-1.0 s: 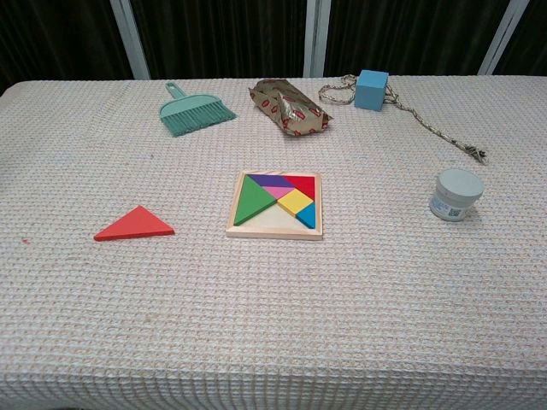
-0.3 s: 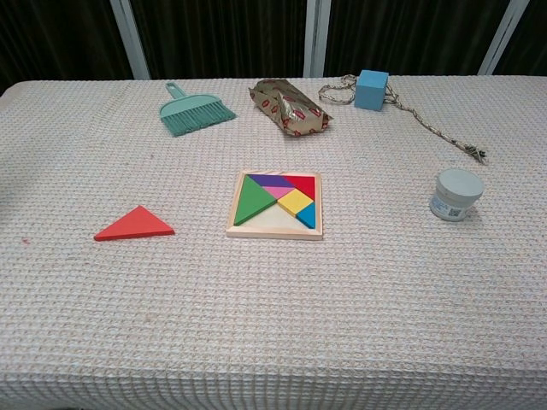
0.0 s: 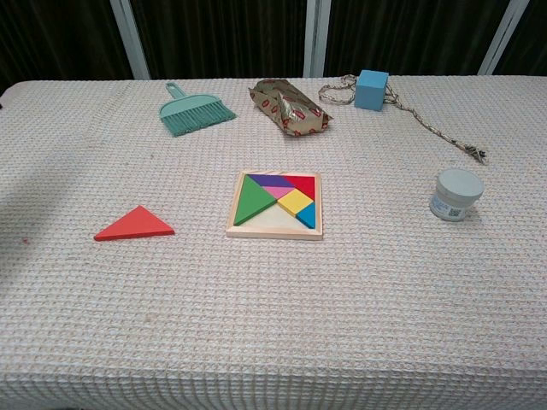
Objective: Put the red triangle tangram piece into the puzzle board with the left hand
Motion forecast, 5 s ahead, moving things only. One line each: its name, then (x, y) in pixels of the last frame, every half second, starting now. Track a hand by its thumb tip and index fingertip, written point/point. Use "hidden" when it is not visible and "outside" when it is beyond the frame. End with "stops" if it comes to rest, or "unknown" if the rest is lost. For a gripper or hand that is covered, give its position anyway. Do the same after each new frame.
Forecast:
large red triangle tangram piece: (136, 225) (136, 225) (136, 225) (136, 225) (136, 225) (136, 225) (137, 224) (153, 218) (209, 207) (240, 206) (252, 213)
left robot hand: outside (69, 234)/(103, 155) (115, 257)/(140, 184) (122, 244)/(140, 189) (129, 241)/(145, 193) (130, 241)/(143, 200) (134, 239)/(144, 204) (148, 233)/(159, 199) (203, 221)/(213, 188) (236, 219)/(244, 187) (248, 225)/(256, 194)

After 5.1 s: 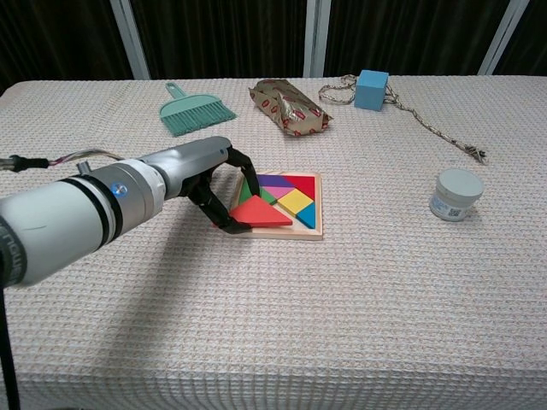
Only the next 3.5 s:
large red triangle tangram piece: (254, 214) (256, 214) (256, 214) (256, 214) (257, 214) (266, 214) (274, 217) (274, 217)
left robot hand: (250, 226)/(257, 196) (240, 216)/(251, 176) (220, 212)/(227, 175) (197, 213)/(195, 190) (214, 216)/(212, 192) (229, 217)/(227, 193) (238, 219)/(237, 195) (151, 159)/(167, 107)

